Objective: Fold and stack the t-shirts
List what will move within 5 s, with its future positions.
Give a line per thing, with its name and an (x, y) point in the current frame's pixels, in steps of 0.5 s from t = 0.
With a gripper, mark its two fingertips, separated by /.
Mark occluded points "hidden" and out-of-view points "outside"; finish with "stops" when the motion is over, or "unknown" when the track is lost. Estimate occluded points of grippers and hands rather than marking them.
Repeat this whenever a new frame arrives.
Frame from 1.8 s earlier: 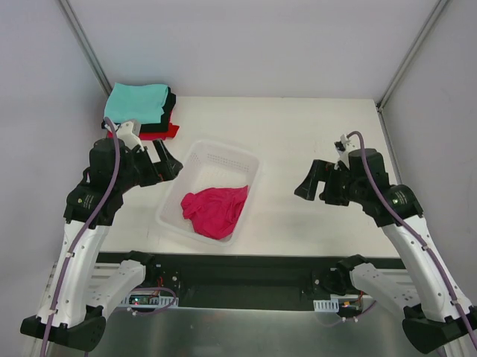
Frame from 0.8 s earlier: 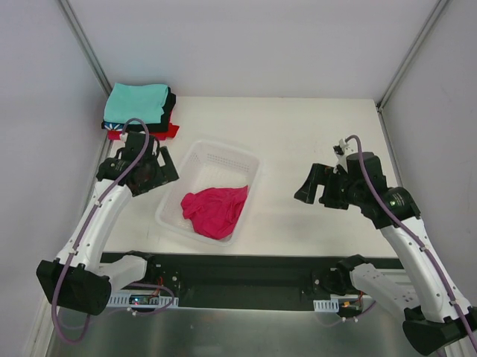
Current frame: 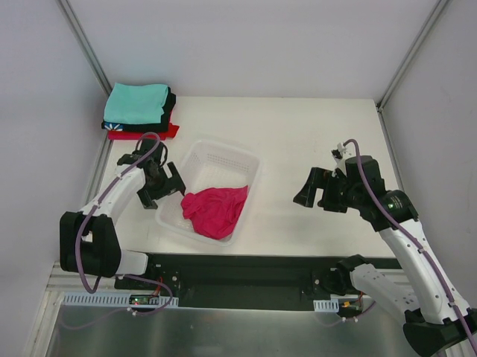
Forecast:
white plastic basket: (209, 191) (237, 190) (259, 190) (259, 190) (260, 189) (263, 185) (271, 174) (281, 158) (289, 148) (295, 148) (312, 150)
crimson pink t-shirt: (216, 210) (243, 209) (265, 208) (265, 208) (267, 207) (269, 204) (274, 193) (285, 176) (293, 164) (299, 164) (316, 163)
robot's left gripper: (159, 206)/(182, 194) (194, 195)/(216, 182) (240, 156)/(260, 144) (199, 131)/(223, 121) (150, 153)/(175, 140) (149, 155)/(175, 143) (150, 160)/(176, 147) (154, 164)/(179, 152) (184, 159)/(209, 152) (209, 152)/(233, 150) (253, 157)/(277, 158)
robot's right gripper: (295, 199)/(318, 203) (294, 199)/(317, 203) (295, 205)/(317, 208) (260, 236)/(277, 228) (224, 257)/(243, 241) (219, 247)/(239, 228) (237, 231)/(257, 215) (280, 199)/(304, 190) (310, 186)/(342, 184) (325, 195)/(358, 197) (323, 199)/(355, 201)

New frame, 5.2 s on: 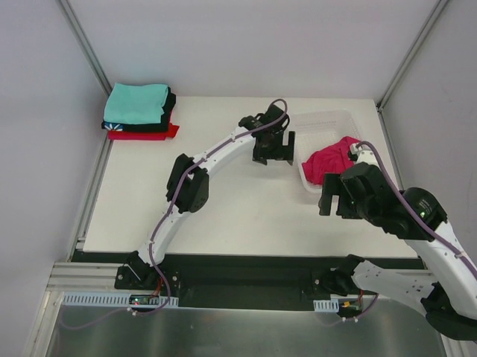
white plastic basket: (332, 152) (332, 152) (332, 152) (343, 148) (360, 142) (365, 141) (366, 142) (369, 140) (374, 133) (379, 128) (379, 128)
crimson pink t-shirt: (336, 162) (336, 162) (336, 162) (346, 160) (360, 157) (365, 156) (366, 157) (369, 154) (375, 146) (381, 141) (381, 141)
robot's left gripper: (267, 163)/(291, 163) (195, 145)/(222, 141) (173, 180)/(201, 175) (169, 184)/(197, 178) (168, 187)/(196, 180) (164, 192)/(192, 185) (168, 192)/(195, 185) (168, 193)/(196, 187) stops
robot's right gripper: (321, 202)/(352, 203) (292, 208)/(321, 204) (257, 192)/(282, 186) (265, 177)/(287, 176) (286, 149)/(306, 153) (283, 154)/(304, 159) (302, 184)/(329, 187) (323, 186)/(350, 190) (334, 164)/(359, 169) (351, 164)/(376, 171) (353, 150)/(378, 158)

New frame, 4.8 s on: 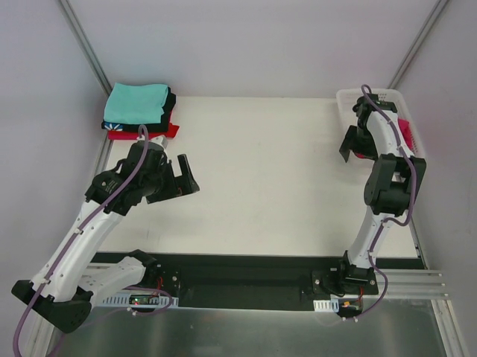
crimson pink t-shirt: (381, 141) (381, 141) (381, 141) (381, 125) (384, 44) (322, 104) (308, 111) (294, 116) (272, 200) (271, 206) (271, 206)
robot's left gripper: (171, 194)/(198, 187) (170, 194)/(198, 187) (173, 195)/(200, 188) (174, 196)/(201, 189) (172, 200)/(198, 193) (171, 201)/(197, 195) (171, 203)/(197, 196) (171, 203)/(197, 196) (172, 203)/(197, 195) (183, 215)/(210, 211) (181, 212)/(208, 209)
robot's right gripper: (349, 161)/(374, 168) (372, 136)/(396, 146) (380, 153)/(397, 159) (387, 141)/(387, 141) (418, 3)/(418, 3) (346, 51)/(346, 51) (326, 72)/(326, 72) (311, 66)/(310, 70) (306, 63)/(303, 76) (288, 162)/(303, 168) (276, 216)/(291, 213)

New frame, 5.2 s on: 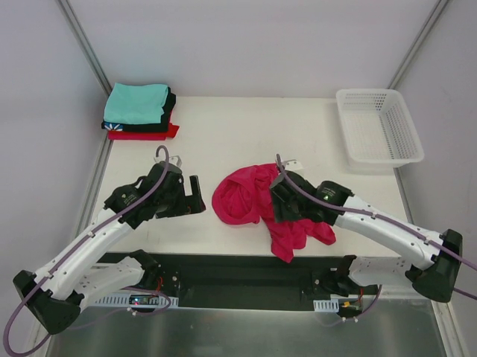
crimson pink t-shirt: (271, 206) (271, 206) (271, 206) (273, 199) (281, 190) (285, 193) (281, 197) stops
robot's left gripper: (177, 210)/(204, 206) (166, 207)/(194, 201) (164, 208)/(191, 202) (163, 207)/(190, 201) (165, 208)/(192, 202) (165, 208)/(192, 202) (166, 208)/(193, 203) (166, 211)/(193, 205) stops
robot's right gripper: (277, 214)/(294, 210) (253, 219)/(267, 214) (249, 218)/(261, 214) (254, 199)/(254, 199) (286, 100)/(286, 100) (278, 127)/(278, 127) (275, 124)/(275, 124) (270, 149)/(275, 148) (274, 178)/(277, 177) (266, 175)/(271, 175) (266, 176)/(271, 175)

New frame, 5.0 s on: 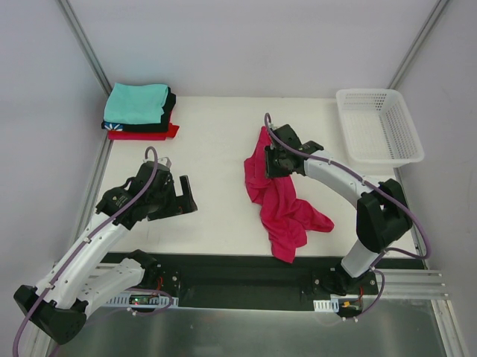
crimson pink t-shirt: (280, 199) (280, 199) (280, 199) (280, 198) (274, 186) stops
robot's left gripper: (169, 212)/(196, 207) (169, 212)/(196, 207) (169, 213)/(196, 207) (169, 213)/(196, 207) (176, 221)/(202, 215) (180, 220)/(206, 214) (211, 231)/(237, 232) (240, 218)/(263, 220) (243, 219)/(265, 223) (251, 221)/(270, 225) (253, 224)/(269, 228)
robot's right gripper: (266, 176)/(271, 175) (267, 177)/(272, 177) (268, 181)/(273, 181) (267, 180)/(267, 180) (263, 122)/(263, 122) (270, 140)/(270, 140) (280, 101)/(280, 101) (283, 124)/(283, 124) (287, 127)/(287, 127) (291, 129)/(291, 129) (292, 130)/(292, 130)

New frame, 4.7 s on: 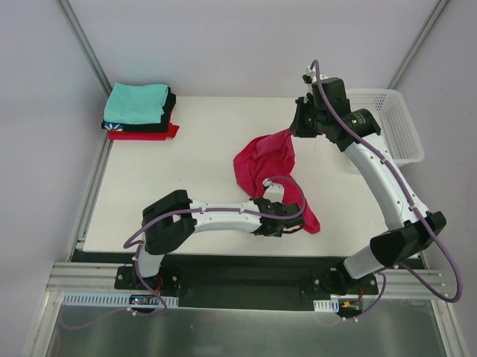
crimson pink t-shirt: (274, 183) (274, 183) (274, 183) (274, 183) (274, 180) (271, 174) (268, 168) (266, 161) (265, 160) (256, 166) (244, 161)
robot's left gripper: (252, 222)/(270, 227) (256, 225)/(270, 229) (258, 226)/(267, 228) (262, 229)/(262, 229) (238, 207)/(239, 207) (162, 156)/(163, 155) (134, 150)/(135, 150) (138, 154)/(139, 154) (136, 142)/(137, 142) (100, 137)/(101, 137) (101, 129)/(102, 129)
robot's right gripper: (291, 129)/(291, 129) (292, 131)/(292, 131) (293, 131)/(293, 131) (294, 130)/(294, 130) (300, 129)/(300, 129) (337, 90)/(337, 90) (356, 89)/(356, 89) (343, 79)/(343, 79) (378, 57)/(378, 57) (373, 57)/(373, 57) (350, 65)/(350, 65)

